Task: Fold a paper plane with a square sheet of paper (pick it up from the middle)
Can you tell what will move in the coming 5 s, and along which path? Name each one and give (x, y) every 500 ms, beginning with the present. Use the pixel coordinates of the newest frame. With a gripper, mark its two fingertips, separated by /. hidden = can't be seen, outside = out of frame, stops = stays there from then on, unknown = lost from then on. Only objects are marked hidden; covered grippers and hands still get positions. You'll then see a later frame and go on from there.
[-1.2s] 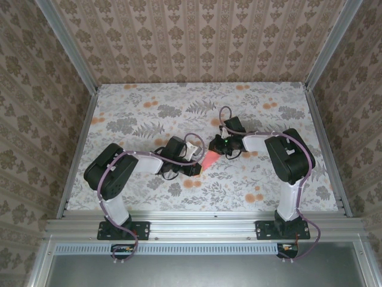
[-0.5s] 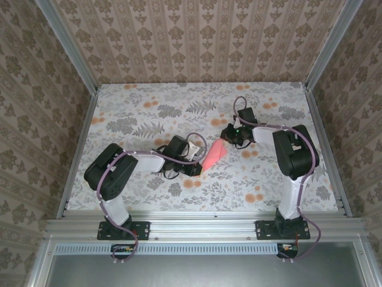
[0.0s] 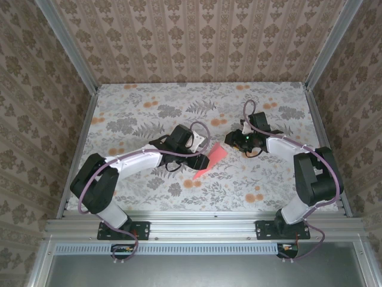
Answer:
pink folded paper plane: (212, 159) (211, 159) (209, 157) (207, 156) (206, 156) (205, 155) (205, 155) (205, 157) (205, 158) (205, 153) (207, 150)
robot's left gripper: (201, 161)/(207, 164) (195, 168)/(202, 172) (197, 167)/(197, 167) (195, 167)/(196, 167) (195, 168)/(195, 168) (195, 168)/(195, 168) (195, 168)/(195, 168) (195, 168)/(195, 168) (196, 171)/(196, 171) (196, 170)/(198, 170) (188, 158)/(194, 159)
robot's right gripper: (225, 141)/(231, 145) (225, 154)/(232, 158) (217, 162)/(223, 167) (204, 163)/(211, 169) (202, 161)/(210, 167) (202, 160)/(210, 165) (198, 160)/(206, 166) (196, 160)/(203, 166) (199, 164)/(204, 168) (205, 166)/(205, 166) (209, 154)/(209, 154)

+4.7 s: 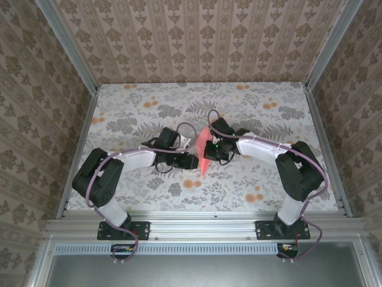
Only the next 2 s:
pink folded paper plane: (205, 149) (208, 151) (211, 151) (214, 149) (214, 149)
robot's left gripper: (193, 165)/(198, 165) (184, 159)/(191, 159) (175, 152)/(187, 155) (128, 136)/(149, 137) (115, 140)/(136, 140)
robot's right gripper: (206, 158)/(206, 158) (211, 158)/(213, 158) (210, 154)/(220, 152) (233, 140)/(249, 138) (252, 131)/(271, 131)

